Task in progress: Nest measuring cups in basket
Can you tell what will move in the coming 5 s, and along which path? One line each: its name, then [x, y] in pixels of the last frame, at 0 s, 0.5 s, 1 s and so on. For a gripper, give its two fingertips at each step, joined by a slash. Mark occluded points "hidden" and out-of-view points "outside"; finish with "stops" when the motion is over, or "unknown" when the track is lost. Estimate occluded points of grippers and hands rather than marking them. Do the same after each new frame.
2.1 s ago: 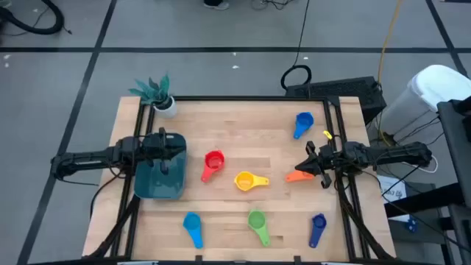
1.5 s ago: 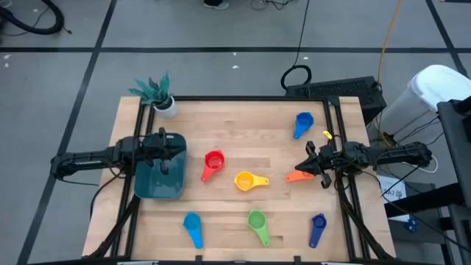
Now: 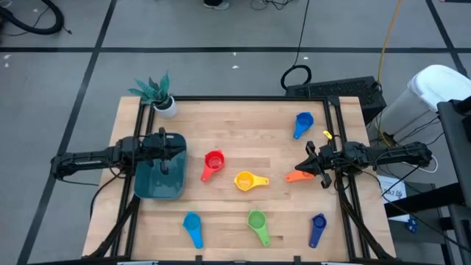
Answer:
robot's left gripper: [186, 148]/[186, 149] [186, 148]/[186, 149] [186, 148]/[186, 149] [186, 146]/[186, 148] [172, 137]/[172, 138] [189, 124]/[189, 125] [189, 109]/[190, 115] [184, 115]/[187, 133] stops
robot's right gripper: [295, 169]/[295, 169] [295, 169]/[295, 169] [296, 168]/[296, 168] [297, 167]/[297, 167] [316, 150]/[314, 145] [281, 138]/[283, 123] [247, 136]/[250, 122] [227, 143]/[230, 130] [220, 154]/[223, 142] [218, 156]/[223, 146] [218, 156]/[223, 147]

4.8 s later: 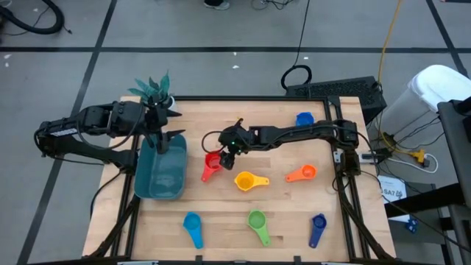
red measuring cup: [213, 164] [213, 164] [213, 164] [215, 164] [224, 165] [228, 164] [237, 161] [245, 167] [248, 168] stops
yellow measuring cup: [249, 180] [249, 180] [249, 180] [249, 180] [253, 181] [269, 181] [279, 182] stops
robot's right gripper: [218, 154]/[223, 145] [217, 157]/[222, 148] [217, 161]/[222, 151] [219, 159]/[224, 150] [227, 160]/[232, 151] [228, 155]/[229, 154] [237, 149]/[238, 149] [246, 159]/[246, 159] [250, 160]/[251, 159] [245, 160]/[249, 152] [272, 134]/[277, 126]

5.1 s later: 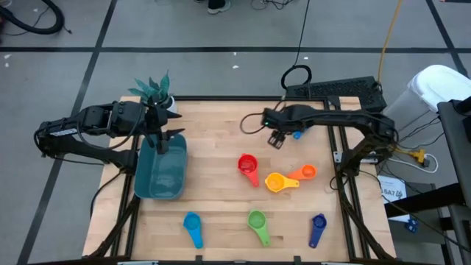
royal blue measuring cup: [303, 124] [303, 124] [303, 124] [304, 124] [304, 124] [305, 127] [288, 134] [261, 154] [253, 168] stops
robot's right gripper: [279, 133]/[284, 125] [291, 126]/[298, 120] [296, 123]/[303, 118] [294, 128]/[301, 124] [294, 128]/[299, 125] [299, 130]/[300, 130] [288, 135]/[288, 134] [260, 156]/[260, 156] [251, 170]/[251, 170] stops

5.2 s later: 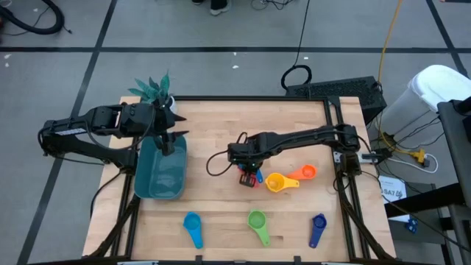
yellow measuring cup: [280, 182] [281, 182] [281, 182] [281, 182] [281, 182] [282, 181] [283, 179] [284, 178] [271, 174] [257, 169] [254, 167]
robot's left gripper: [187, 120]/[189, 131] [187, 122]/[189, 131] [187, 121]/[189, 132] [188, 124]/[190, 136] [190, 130]/[191, 140] stops
robot's right gripper: [247, 171]/[247, 171] [250, 172]/[250, 172] [247, 175]/[249, 169] [263, 162]/[266, 153] [282, 175]/[284, 166] [278, 179]/[280, 171] [279, 180]/[281, 172] [286, 174]/[286, 174] [265, 165]/[265, 165] [252, 160]/[252, 160] [253, 159]/[253, 159]

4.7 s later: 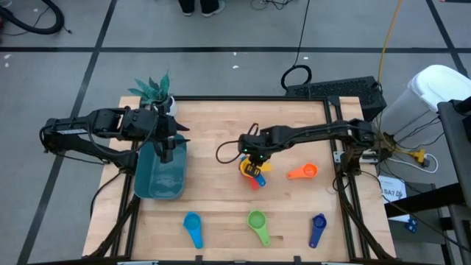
robot's left gripper: [190, 130]/[191, 140] [190, 130]/[191, 140] [190, 129]/[191, 141] [189, 131]/[190, 140] [189, 130]/[190, 141] [189, 130]/[190, 141] [189, 131]/[190, 140] [189, 130]/[190, 142] [189, 130]/[190, 141] [199, 144]/[198, 156] [206, 162]/[204, 174]
robot's right gripper: [253, 161]/[253, 161] [254, 158]/[254, 158] [254, 160]/[255, 159] [250, 164]/[252, 160] [244, 163]/[247, 156] [242, 161]/[244, 154] [246, 163]/[248, 155] [244, 166]/[246, 159] [247, 163]/[250, 156] [268, 160]/[270, 153] [269, 163]/[272, 156]

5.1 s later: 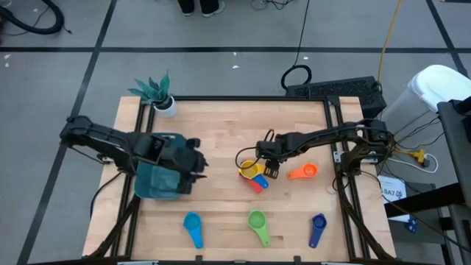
robot's left gripper: [209, 167]/[207, 177] [218, 180]/[218, 180] [221, 179]/[221, 179] [215, 168]/[215, 168] [221, 176]/[221, 176] [226, 185]/[226, 185] [227, 177]/[227, 177] [228, 183]/[228, 184] [232, 185]/[232, 185] [235, 185]/[234, 185] [237, 185]/[237, 186]
robot's right gripper: [269, 163]/[272, 156] [268, 163]/[271, 156] [265, 174]/[268, 167] [263, 174]/[266, 168] [266, 174]/[268, 167] [271, 176]/[271, 176] [267, 179]/[267, 179] [270, 179]/[270, 179] [266, 180]/[266, 180] [265, 182]/[265, 182] [262, 184]/[262, 184]

